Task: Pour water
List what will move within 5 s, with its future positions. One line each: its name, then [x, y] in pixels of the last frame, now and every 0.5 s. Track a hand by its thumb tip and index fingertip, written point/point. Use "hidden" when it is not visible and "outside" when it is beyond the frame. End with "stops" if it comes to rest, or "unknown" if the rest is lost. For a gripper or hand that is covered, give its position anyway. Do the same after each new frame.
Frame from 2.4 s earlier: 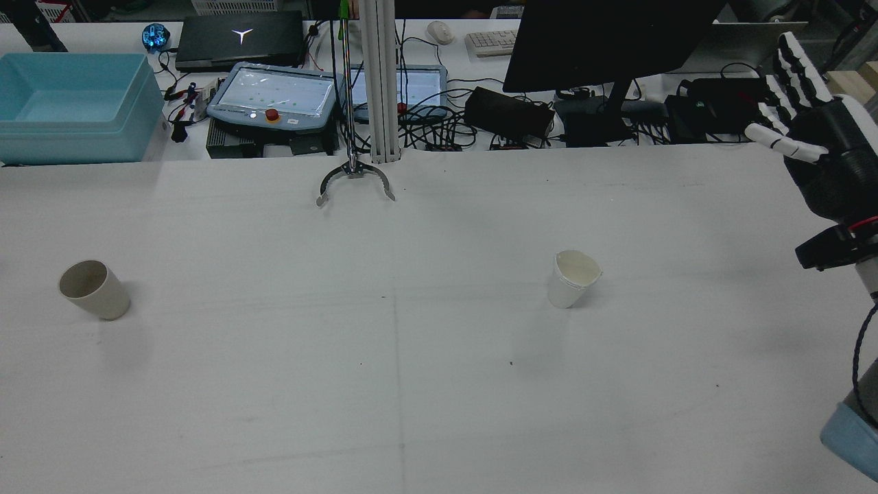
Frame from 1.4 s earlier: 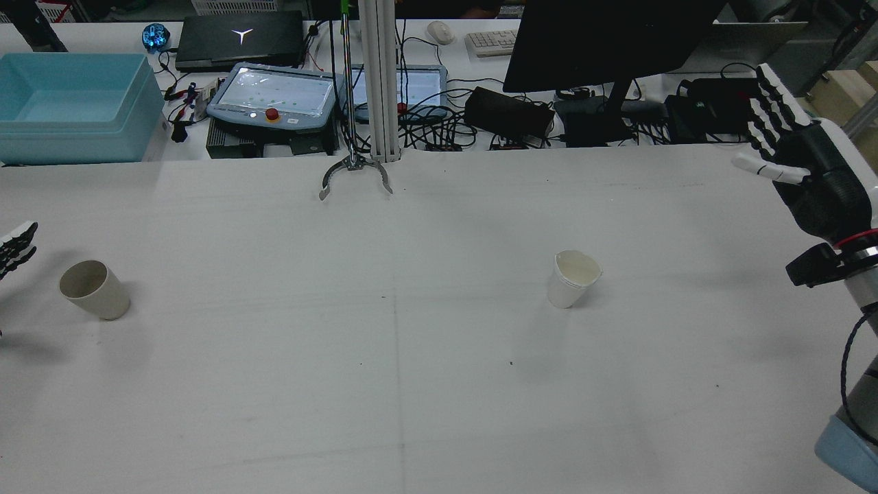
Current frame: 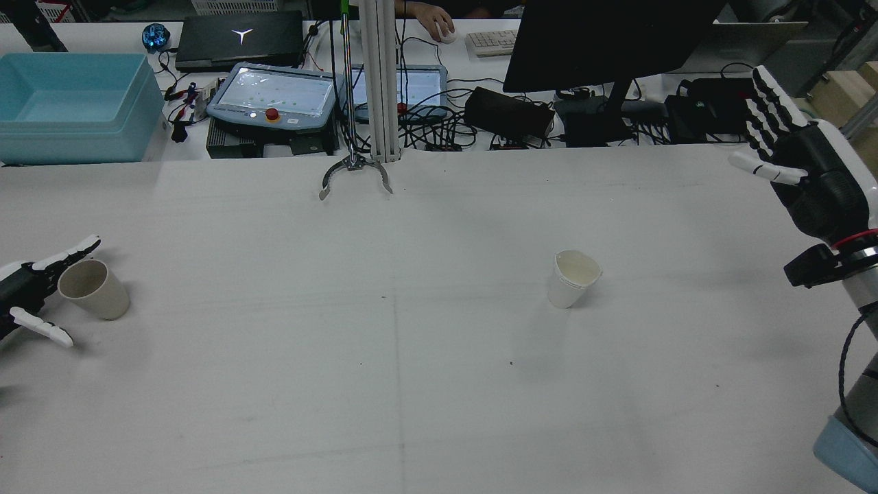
beige paper cup: [95, 291] [95, 290] [95, 290] [92, 291] [90, 291] [89, 283] [95, 273] stops
left robot hand: [71, 343]/[100, 239] [91, 338]/[118, 233] [106, 330]/[127, 237] [107, 334]/[131, 239] [107, 335]/[133, 240] [107, 326]/[133, 232] [113, 319]/[140, 225] stops
right robot hand: [730, 158]/[759, 67] [730, 160]/[757, 68] [729, 163]/[756, 71] [728, 165]/[755, 72] [725, 167]/[752, 74] [709, 166]/[732, 79] [647, 222]/[661, 148] [603, 252]/[618, 177] [580, 280]/[589, 206] [559, 291]/[567, 216] [552, 292]/[559, 217]

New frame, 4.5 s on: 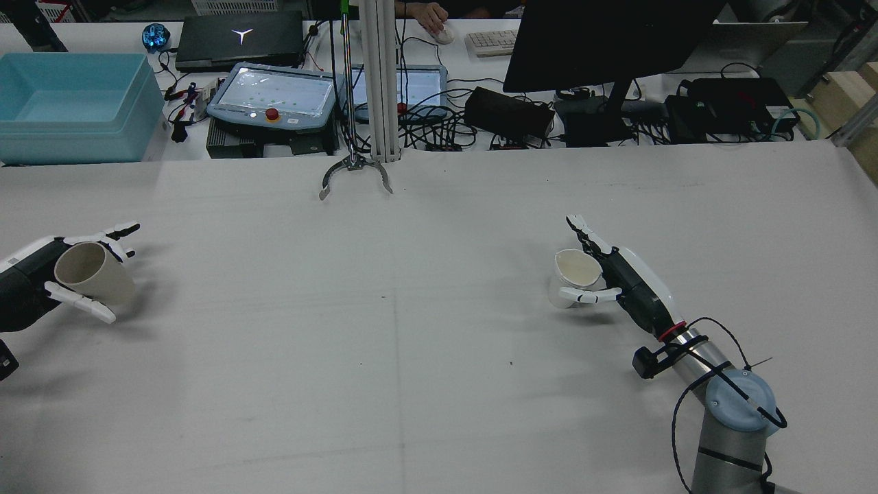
beige paper cup: [96, 274] [95, 276] [95, 276] [95, 277] [95, 277] [95, 277] [99, 277] [178, 269] [311, 290] [406, 308] [420, 320]
white paper cup: [573, 279] [571, 279] [569, 280] [569, 280] [571, 278] [576, 275] [581, 263] [593, 217] [587, 211] [567, 212] [515, 226]
left robot hand: [114, 321]/[140, 225] [114, 321]/[139, 225] [114, 322]/[140, 225] [114, 322]/[139, 226] [114, 323]/[139, 227] [114, 324]/[139, 228] [118, 322]/[144, 226] [194, 317]/[222, 224] [321, 343]/[352, 246] [413, 364]/[446, 264] [426, 375]/[461, 275]
right robot hand: [560, 291]/[568, 215] [553, 292]/[560, 217] [549, 289]/[554, 217] [549, 290]/[553, 222] [551, 289]/[553, 227] [562, 289]/[552, 233] [566, 279]/[551, 229] [574, 229]/[563, 182] [569, 227]/[555, 176] [551, 233]/[532, 173] [507, 258]/[475, 179]

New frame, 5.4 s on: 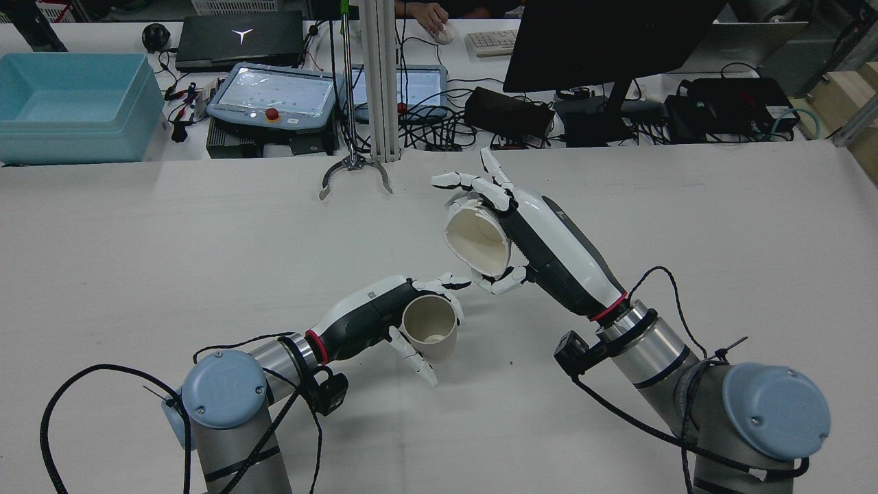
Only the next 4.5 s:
beige paper cup: [431, 328] [431, 328] [426, 324] [405, 310] [322, 269] [147, 250] [67, 250] [49, 265] [36, 282] [27, 294]
white paper cup: [476, 236] [465, 259] [476, 242] [538, 181] [645, 177] [662, 205] [673, 227] [677, 230] stops
left robot hand: [436, 383]/[472, 283] [436, 383]/[471, 283] [432, 379]/[467, 278] [410, 367]/[447, 263] [332, 322]/[362, 223] [167, 299]/[191, 200] [91, 297]/[113, 198] [73, 310]/[94, 214] [61, 326]/[80, 232] [52, 336]/[70, 244]
right robot hand: [473, 277]/[432, 182] [466, 299]/[418, 211] [473, 282]/[429, 188] [522, 221]/[493, 113] [627, 203]/[614, 110] [649, 223]/[630, 148] [658, 241]/[640, 182] [662, 243]/[646, 187] [664, 242]/[650, 187] [665, 242]/[653, 187]
human hand: [447, 18]/[442, 30] [447, 18]/[442, 30] [447, 18]/[442, 30] [447, 18]/[442, 30] [447, 18]/[442, 30] [447, 18]/[442, 30] [447, 18]/[442, 30] [420, 20]/[414, 32] [386, 22]/[381, 33] [364, 23]/[358, 34]

